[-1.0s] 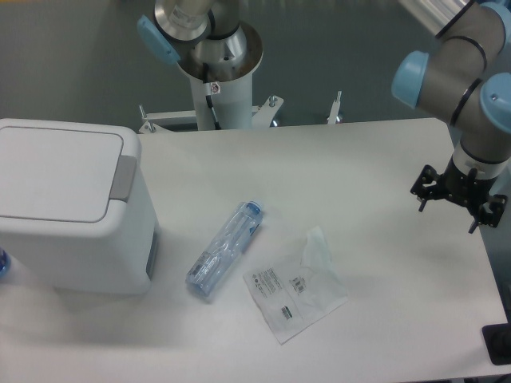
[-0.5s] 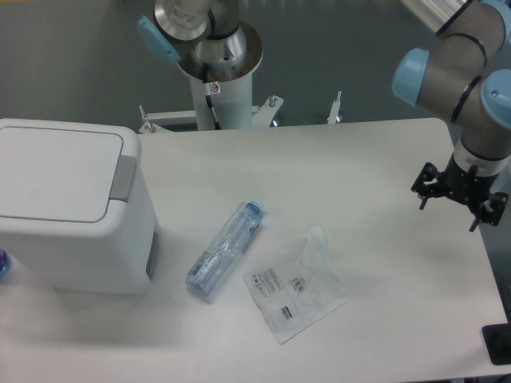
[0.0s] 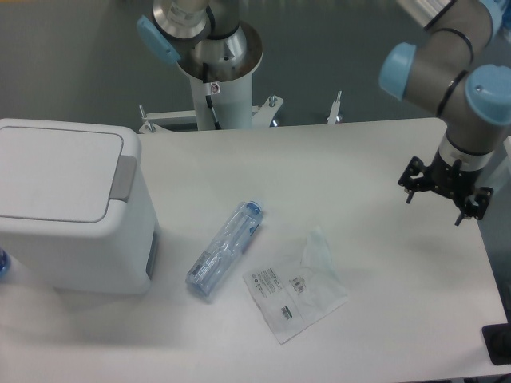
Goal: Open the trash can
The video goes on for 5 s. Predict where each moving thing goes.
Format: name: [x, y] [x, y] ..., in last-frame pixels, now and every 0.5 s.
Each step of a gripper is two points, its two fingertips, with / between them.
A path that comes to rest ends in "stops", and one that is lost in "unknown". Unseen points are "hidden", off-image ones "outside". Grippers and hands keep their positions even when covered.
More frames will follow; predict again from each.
white trash can lid: [54, 173] [54, 173] [54, 173] [54, 173] [54, 173] [54, 173] [54, 173] [39, 164] [20, 153] [5, 144] [5, 144]
gripper: [469, 224]/[421, 204] [445, 209]/[395, 194] [357, 222]/[309, 203] [302, 213]/[250, 195] [249, 204]/[194, 186] [197, 204]/[141, 185] [190, 204]/[135, 184] [186, 199]/[131, 180] stops

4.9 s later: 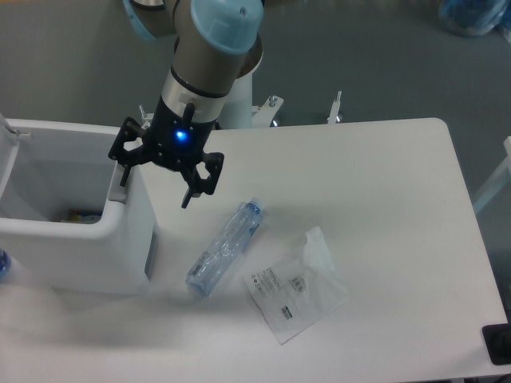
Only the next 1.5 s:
gripper: [186, 202]/[131, 182] [225, 207]/[167, 189] [337, 198]/[280, 188] [416, 212]/[363, 202]

